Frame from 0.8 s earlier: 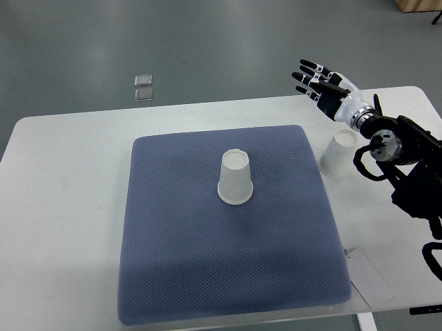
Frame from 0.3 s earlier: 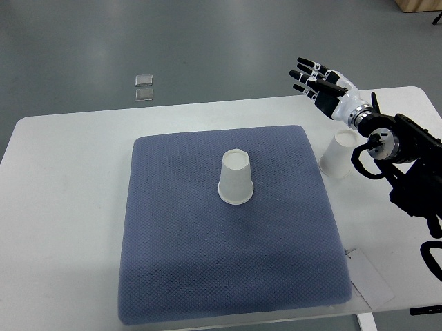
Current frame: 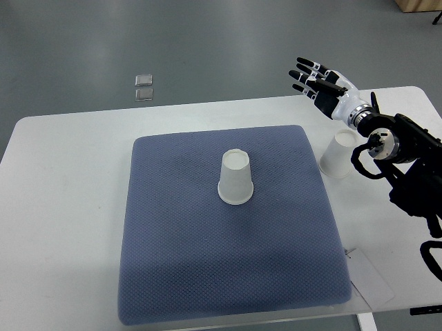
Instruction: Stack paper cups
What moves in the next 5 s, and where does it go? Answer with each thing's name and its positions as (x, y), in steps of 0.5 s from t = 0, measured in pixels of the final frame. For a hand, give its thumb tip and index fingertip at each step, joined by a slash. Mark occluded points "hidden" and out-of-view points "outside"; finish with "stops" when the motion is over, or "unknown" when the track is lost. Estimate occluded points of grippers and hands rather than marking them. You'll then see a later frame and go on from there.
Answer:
white and black robot hand: (307, 81)/(298, 59) (308, 79)/(299, 56) (310, 80)/(301, 58) (307, 73)/(307, 53) (324, 76)/(324, 51) (344, 109)/(332, 80) (351, 136)/(335, 111) (351, 144)/(335, 120) (350, 149)/(333, 126) (350, 152)/(334, 129) (347, 155)/(330, 133)

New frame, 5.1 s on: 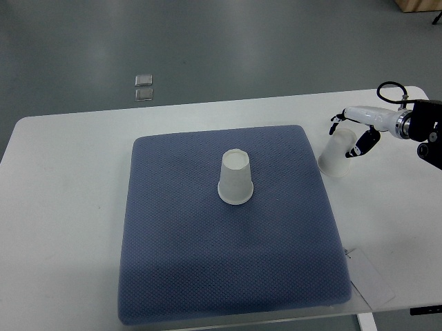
white paper cup: (337, 154) (337, 154) (331, 97) (249, 97) (241, 124) (236, 143) (236, 161) (236, 173) stops
white and black robot hand: (346, 156)/(329, 134) (338, 156)/(327, 140) (334, 101)/(321, 81) (258, 101)/(235, 79) (249, 127)/(226, 110) (244, 146)/(221, 130) (249, 153)/(221, 135) (252, 141)/(223, 117) (261, 101)/(247, 73) (280, 80)/(284, 57) (279, 84)/(286, 68)

